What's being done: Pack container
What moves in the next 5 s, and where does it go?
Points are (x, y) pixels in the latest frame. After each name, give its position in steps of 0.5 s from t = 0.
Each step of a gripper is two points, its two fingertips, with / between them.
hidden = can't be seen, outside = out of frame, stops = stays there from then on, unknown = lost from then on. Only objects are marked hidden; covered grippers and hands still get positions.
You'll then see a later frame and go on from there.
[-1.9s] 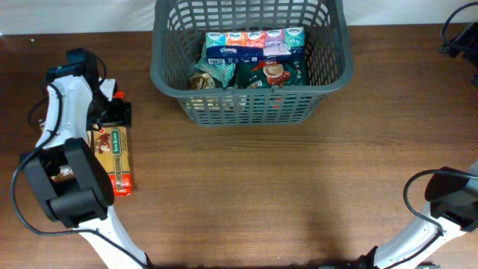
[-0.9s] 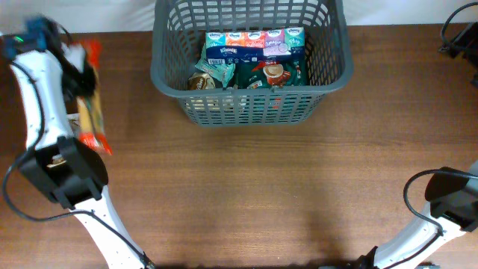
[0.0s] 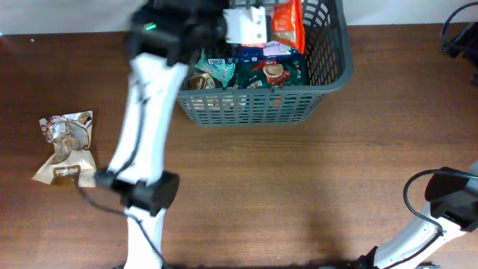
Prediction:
orange spaghetti packet: (243, 27) (238, 47) (239, 65) (240, 75) stops
beige and brown pouch: (68, 150) (68, 150) (68, 150) (68, 150) (68, 150) (67, 148) (57, 126) (69, 63) (223, 7) (251, 46) (246, 70)
robot's left gripper: (246, 29)/(246, 32) (243, 48)/(243, 50) (223, 10)/(239, 49) outside/(52, 34) (53, 135)/(91, 130) (57, 153)/(90, 145) (73, 144)/(74, 144) (35, 36)/(35, 36) (200, 2)/(200, 3) (239, 52)/(239, 52) (236, 71)/(236, 71)

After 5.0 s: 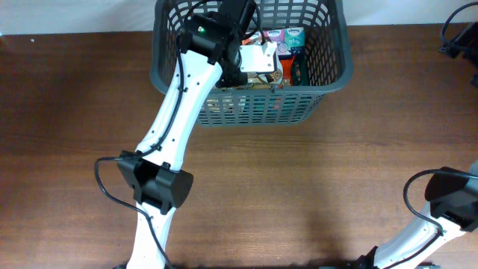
robot's left gripper: (236, 71)/(236, 71) (239, 49)/(243, 83) outside/(221, 40) (13, 21)/(78, 24) (61, 79)/(105, 75) (63, 82)/(107, 78) (63, 82)/(107, 78) (63, 82)/(107, 78) (64, 82)/(107, 78) (64, 82)/(107, 78) (68, 79)/(112, 76)
robot's right gripper: (441, 49)/(470, 77) (441, 49)/(470, 77) (441, 49)/(470, 77) (441, 49)/(470, 77) (441, 49)/(470, 77) (402, 46)/(438, 69) (412, 84)/(465, 95) (376, 169)/(418, 182) (359, 177)/(395, 189) stops

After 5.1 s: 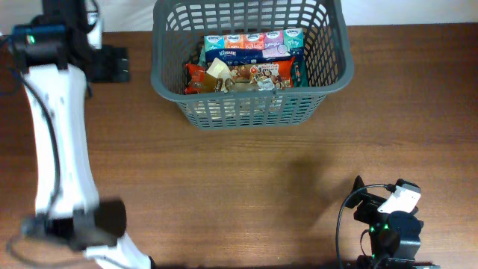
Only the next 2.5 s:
robot's left gripper: (76, 73)/(123, 72) (83, 81)/(139, 84) (128, 156)/(171, 161) (137, 165)/(177, 170) stops

